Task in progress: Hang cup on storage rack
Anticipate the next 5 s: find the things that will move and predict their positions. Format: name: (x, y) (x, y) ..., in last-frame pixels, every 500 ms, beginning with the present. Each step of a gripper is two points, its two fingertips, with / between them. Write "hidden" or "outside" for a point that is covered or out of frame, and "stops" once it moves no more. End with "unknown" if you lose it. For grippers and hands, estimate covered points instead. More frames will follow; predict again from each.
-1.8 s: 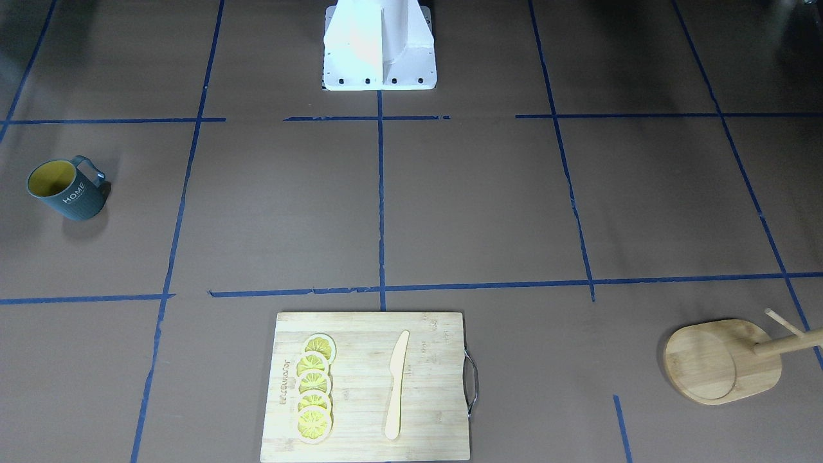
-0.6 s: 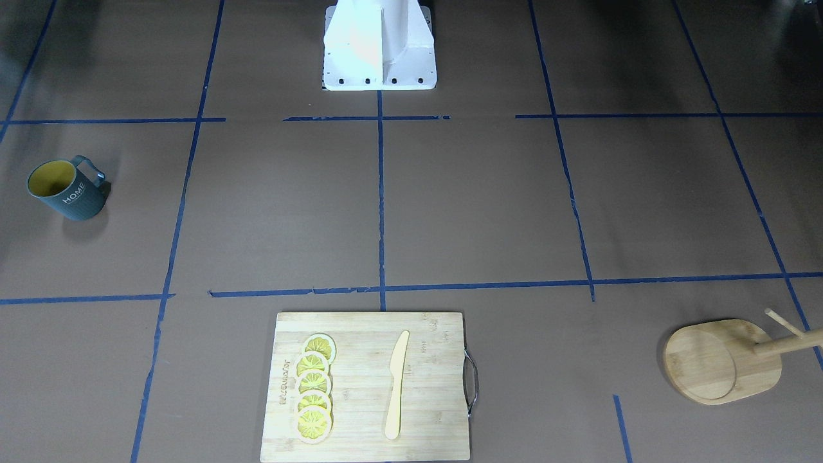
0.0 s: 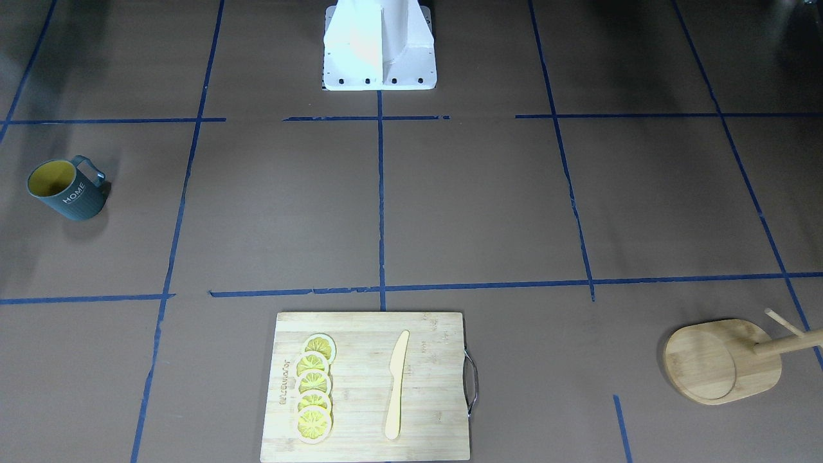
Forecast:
blue mug with yellow interior: (68, 189) (68, 189) (68, 189) (68, 189) (68, 189) (123, 196) (238, 211) (352, 225) (391, 230) stops
robot's left gripper: outside outside outside outside outside outside outside outside outside outside (819, 167)/(768, 145)
robot's right gripper: outside outside (41, 182)/outside (53, 185)/(6, 190) (49, 189)/(30, 191) (110, 187)/(108, 188) (279, 189)/(276, 189) (359, 216)/(357, 216) (367, 222)/(364, 222) (382, 208)/(359, 204) (321, 189)/(274, 182)

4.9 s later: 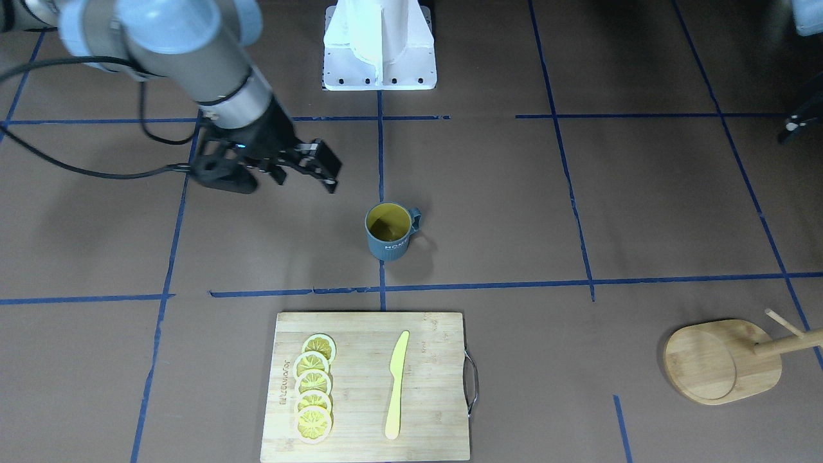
blue mug with yellow interior: (391, 230) (391, 230) (391, 230) (391, 230) (391, 230) (391, 230) (392, 230) (393, 231) (394, 231) (459, 246) (582, 272)
robot's left gripper: outside/(780, 143) (730, 192)/(686, 161) (597, 224)/(556, 193) (492, 234)/(460, 199) (454, 231)/(431, 196) (431, 232)/(409, 198) (424, 235)/(403, 206) (418, 233)/(406, 215) (415, 227)/(409, 219) (468, 237)/(459, 229) (566, 250)/(561, 245)
robot's right gripper: (333, 188)/(286, 181) (257, 196)/(211, 189) (235, 200)/(188, 194) (206, 208)/(156, 204) (194, 211)/(144, 208) (192, 212)/(142, 208) (193, 210)/(143, 207) (193, 210)/(143, 207) (192, 210)/(142, 207) (177, 212)/(127, 209) (167, 215)/(116, 211)

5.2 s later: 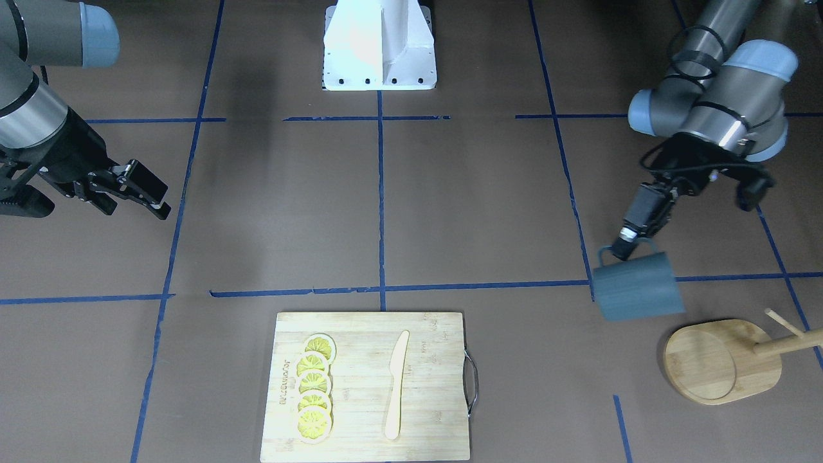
blue mug with yellow interior: (637, 284) (708, 315) (779, 346) (803, 360) (811, 368) (816, 372) (813, 360) (810, 348) (810, 347) (813, 353) (814, 356)
robot's left gripper: (617, 260)/(615, 257) (713, 282)/(721, 284) (790, 308)/(807, 310) (812, 324)/outside outside outside outside outside outside (808, 289)/outside (802, 251)/outside

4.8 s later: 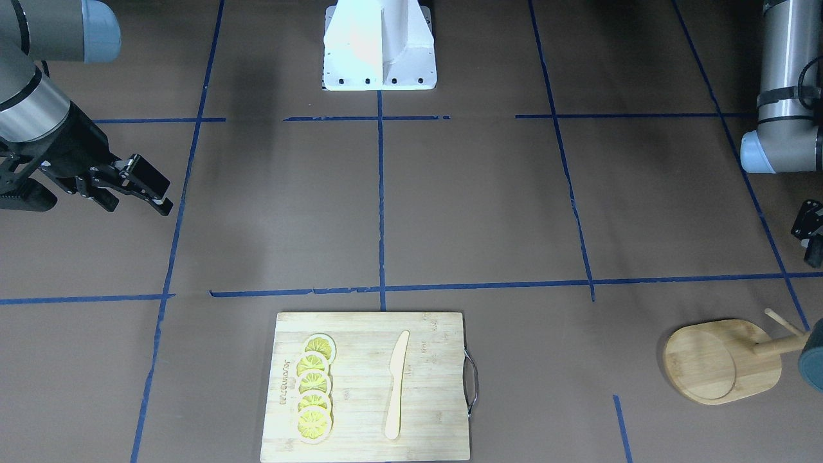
robot's left gripper: (813, 263)/outside (773, 238)/(782, 216) (764, 236)/(747, 219) outside/(792, 243) outside outside outside outside/(820, 160) outside/(811, 148) stops
robot's right gripper: (168, 211)/(118, 208) (161, 209)/(110, 206) (150, 208)/(98, 207) (60, 208)/(3, 212) outside outside outside outside outside outside outside

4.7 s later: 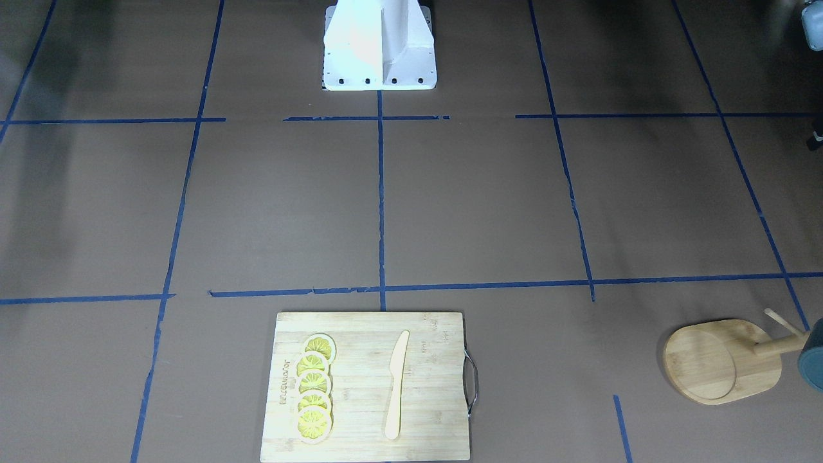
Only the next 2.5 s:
robot's left gripper: outside/(808, 147) outside/(808, 149) outside/(807, 151) outside/(787, 149) (793, 148)/(755, 136) (799, 148)/(759, 139)

